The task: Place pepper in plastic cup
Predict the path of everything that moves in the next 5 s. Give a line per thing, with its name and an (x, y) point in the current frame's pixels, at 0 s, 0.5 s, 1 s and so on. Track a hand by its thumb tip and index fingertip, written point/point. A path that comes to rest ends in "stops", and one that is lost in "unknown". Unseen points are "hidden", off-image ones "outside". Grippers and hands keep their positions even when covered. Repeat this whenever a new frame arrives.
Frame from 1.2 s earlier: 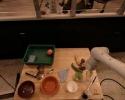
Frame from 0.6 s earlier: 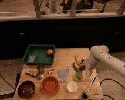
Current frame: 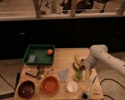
green plastic tray: hidden hidden hidden hidden (55, 3) (51, 7) (50, 10) stops
human hand: (76, 3)/(77, 4) (77, 10)/(79, 12) (79, 13)/(80, 14) (74, 9)/(75, 10) (64, 2)/(65, 4) (59, 3)/(60, 5) (57, 4)/(58, 7) (58, 5)/(58, 8) (61, 3)/(61, 5) (73, 3)/(73, 5) (77, 6)/(77, 8)

